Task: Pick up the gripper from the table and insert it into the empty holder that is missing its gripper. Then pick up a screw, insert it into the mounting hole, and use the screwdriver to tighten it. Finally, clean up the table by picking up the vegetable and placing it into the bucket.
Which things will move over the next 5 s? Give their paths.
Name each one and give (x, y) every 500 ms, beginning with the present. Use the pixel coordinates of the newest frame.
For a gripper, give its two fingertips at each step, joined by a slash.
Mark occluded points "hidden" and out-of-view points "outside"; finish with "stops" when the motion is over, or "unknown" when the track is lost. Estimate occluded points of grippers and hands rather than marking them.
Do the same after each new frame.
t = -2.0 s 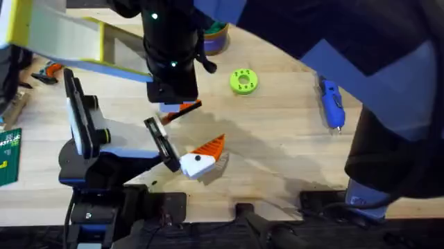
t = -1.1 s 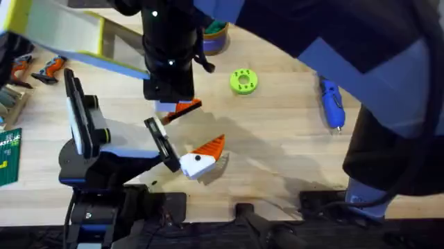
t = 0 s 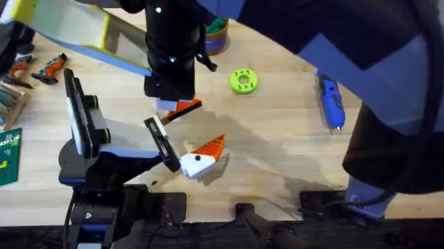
right gripper: (166, 104)/(171, 104) (166, 104)/(171, 104) (166, 105)/(171, 105) (166, 105)/(171, 105) (166, 105)/(171, 105) (166, 106)/(170, 106) (166, 107)/(170, 107) (165, 112)/(175, 103) (192, 57)/(205, 47) (215, 37)/(230, 32) (266, 51)/(299, 46)

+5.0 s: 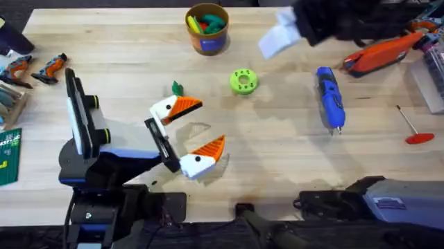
small black screw: (169, 107) (172, 112) (175, 118) (178, 124) stops
left gripper: (202, 104)/(225, 136) (205, 108)/(221, 130) (208, 113)/(217, 124) (212, 117)/(213, 119) stops
right gripper: (266, 51)/(299, 46) (291, 61)/(328, 60) (316, 70)/(356, 73) (341, 80)/(385, 86) (336, 79)/(379, 85) (330, 79)/(372, 83) (315, 86)/(350, 87) (310, 89)/(346, 88) (310, 89)/(344, 88) (316, 91)/(339, 89) (318, 91)/(338, 91)

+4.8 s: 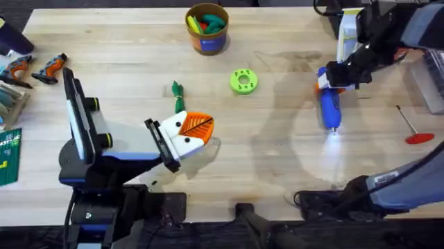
blue electric screwdriver: (330, 99) (330, 100) (323, 31) (319, 10) (290, 8) (254, 15) (229, 25) (202, 38) (180, 49) (169, 58) (165, 64)
right gripper: (318, 91)/(338, 91) (318, 91)/(338, 91) (312, 11)/(332, 12) outside outside outside outside (190, 17)/(193, 7) (166, 51)/(170, 29) (158, 75)/(163, 47) (155, 83)/(159, 55)

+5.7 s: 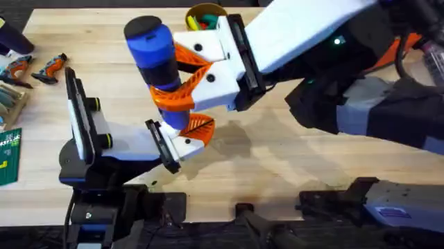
blue electric screwdriver: (158, 73) (156, 71) (154, 71) (154, 71) (154, 71) (152, 68) (153, 24) (255, 43) (305, 63) (301, 77) (301, 76)
small black screw: hidden hidden hidden hidden hidden (180, 126) (180, 126) (180, 126) (180, 126) (180, 126) (167, 112)
left gripper: (213, 119)/(214, 121) (213, 119)/(214, 121) (213, 120)/(214, 122) (213, 120)/(214, 122) (213, 120)/(214, 122) (213, 120)/(214, 122) (214, 120)/(215, 122) (214, 120)/(215, 122) (214, 120)/(215, 122) (214, 120)/(215, 122) (201, 106)/(216, 121)
right gripper: (151, 95)/(154, 66) (150, 94)/(152, 66) (148, 93)/(151, 65) (148, 94)/(151, 65) (148, 94)/(150, 65) (146, 91)/(148, 63) (125, 0)/(130, 0) (232, 25)/(246, 16) (287, 68)/(296, 50) (285, 93)/(290, 66) (298, 62)/(318, 49)

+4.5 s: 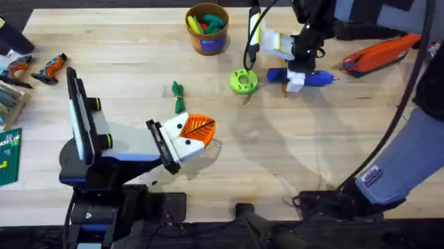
small black screw: (180, 126) (167, 112) (151, 98) (126, 84) hidden hidden hidden hidden hidden hidden hidden
left gripper: (214, 120)/(215, 122) (201, 106)/(216, 121) (184, 93)/(213, 116) (157, 82)/(195, 91) (141, 74)/(181, 75) (139, 75)/(178, 72) (155, 94)/(189, 90) (162, 97)/(192, 94) (163, 96)/(192, 94) (167, 98)/(190, 96) (176, 95)/(182, 96)
right gripper: (285, 93)/(290, 66) (298, 62)/(318, 49) (308, 46)/(339, 43) (310, 83)/(335, 81) (312, 96)/(341, 89) (310, 97)/(339, 91) stops

